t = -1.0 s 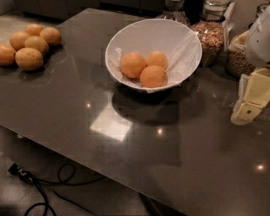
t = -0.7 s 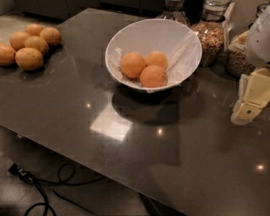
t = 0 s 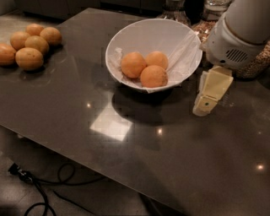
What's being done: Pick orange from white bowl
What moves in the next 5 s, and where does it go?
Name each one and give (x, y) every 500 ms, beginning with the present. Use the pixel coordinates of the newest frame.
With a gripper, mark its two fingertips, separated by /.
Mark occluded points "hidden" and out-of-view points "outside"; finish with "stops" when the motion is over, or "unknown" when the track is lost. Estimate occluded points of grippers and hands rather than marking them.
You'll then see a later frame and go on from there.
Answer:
robot gripper with yellow fingers: (200, 113)/(202, 48) (170, 106)/(178, 46) (154, 100)/(164, 44) (145, 94)/(156, 41) (133, 84)/(146, 34) (128, 77)/(143, 30) (127, 73)/(143, 30) (129, 72)/(144, 31) (130, 70)/(146, 32) (131, 69)/(143, 38) (131, 72)/(140, 43)

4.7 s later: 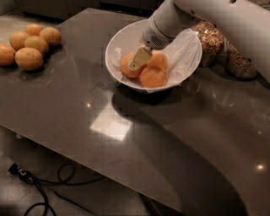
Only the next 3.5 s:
orange: (133, 65) (133, 65) (133, 65) (133, 65) (133, 65) (137, 58) (140, 50) (142, 46)
robot gripper with yellow fingers: (131, 69)/(141, 40) (130, 73)/(139, 45) (129, 76)/(138, 48) (127, 78)/(138, 50) (125, 79)/(138, 53) (129, 72)/(141, 45) (133, 65)/(145, 38) (135, 60)/(147, 33)

